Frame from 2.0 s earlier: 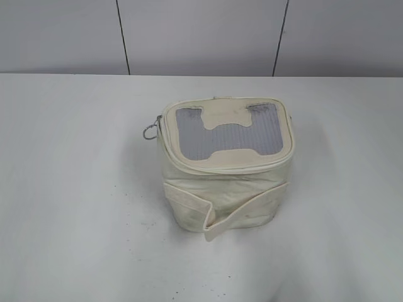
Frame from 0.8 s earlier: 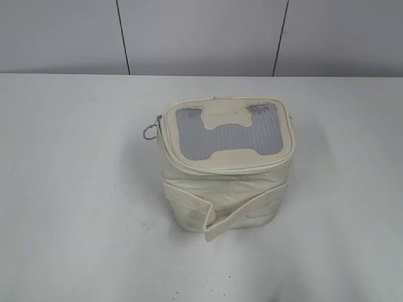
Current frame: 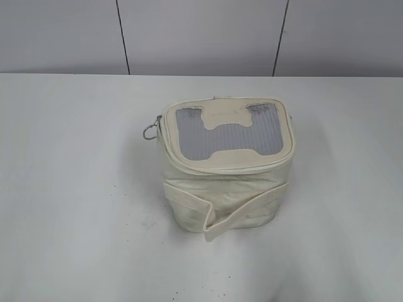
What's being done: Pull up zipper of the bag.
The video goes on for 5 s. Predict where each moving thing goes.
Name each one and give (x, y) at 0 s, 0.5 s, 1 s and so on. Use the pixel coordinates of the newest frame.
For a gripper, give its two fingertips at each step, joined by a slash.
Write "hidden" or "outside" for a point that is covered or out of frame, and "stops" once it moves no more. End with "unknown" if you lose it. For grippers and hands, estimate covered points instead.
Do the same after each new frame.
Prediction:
robot's left gripper: outside outside outside (37, 85)/(54, 86) (92, 102)/(106, 102) (122, 118)/(134, 125) (129, 121)/(141, 129) (129, 108)/(139, 119) (134, 105)/(139, 124) (153, 107)/(152, 129) (156, 123)/(155, 129)
robot's right gripper: outside outside outside (329, 67)/(352, 49) (235, 59)/(249, 45) (192, 95)/(202, 84) (185, 108)/(195, 99) (190, 114)/(191, 113) stops

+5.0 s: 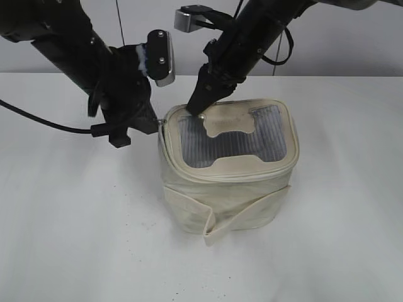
cream fabric bag with mesh lid: (227, 166) (227, 166) (227, 165) (227, 159) (233, 157) (239, 151) stops
metal zipper pull with ring: (155, 124) (151, 129) (152, 134) (161, 165) (196, 184) hidden (197, 164) hidden hidden hidden hidden
robot's left gripper: (155, 126)/(155, 129) (143, 141)/(143, 141) (143, 151)/(143, 151) (146, 183)/(146, 183) (216, 211)/(216, 211) (266, 193)/(266, 193) (200, 183)/(200, 183) (184, 159)/(184, 159) (253, 192)/(253, 192) (275, 183)/(275, 183) (243, 182)/(245, 183)
robot's right gripper: (190, 112)/(191, 111) (189, 108)/(190, 107) (189, 105)/(190, 104) (193, 96)/(194, 95) (194, 95)/(195, 95) (197, 95)/(198, 94) (199, 92)/(200, 92) (199, 90)/(200, 89) (198, 91)/(199, 91) (198, 91)/(199, 91) (194, 88)/(201, 86)

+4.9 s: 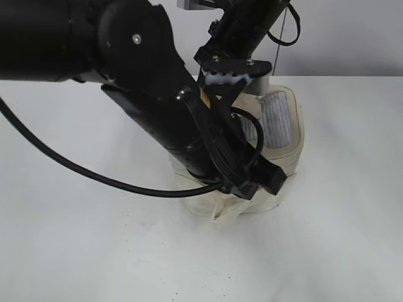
robot's left gripper: (253, 191)/(253, 191) (203, 126)/(220, 138) (172, 53)/(197, 61) (223, 58)/(244, 63) (257, 74)/(277, 77) (260, 95)/(277, 99) (265, 100)/(267, 100) stops
robot's right gripper: (197, 91)/(199, 91) (196, 77)/(218, 72) (261, 40)/(286, 41) (297, 68)/(322, 69) (349, 94)/(371, 100) (326, 121)/(344, 125) (316, 127)/(329, 124) (303, 131)/(314, 127) (292, 134)/(300, 129) (287, 134)/(288, 134) (310, 142)/(310, 142)

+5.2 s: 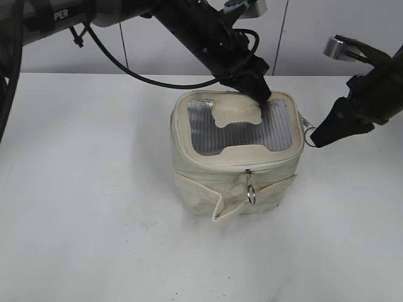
metal zipper pull with ring: (251, 187) (251, 187) (229, 182) (227, 183) stops
metal zipper pull with ring: (310, 133) (310, 173) hidden hidden hidden (238, 187) stops
robot's left gripper: (265, 97)/(267, 98) (264, 98)/(266, 98) (263, 100)/(265, 100) (263, 101)/(266, 101) (225, 58)/(241, 65) outside outside/(27, 4) outside outside stops
robot's right gripper: (314, 143)/(315, 143) (321, 188)/(322, 188) (229, 196)/(230, 196) (245, 188)/(262, 178) (291, 148)/(329, 137) (379, 130)/outside outside outside stops

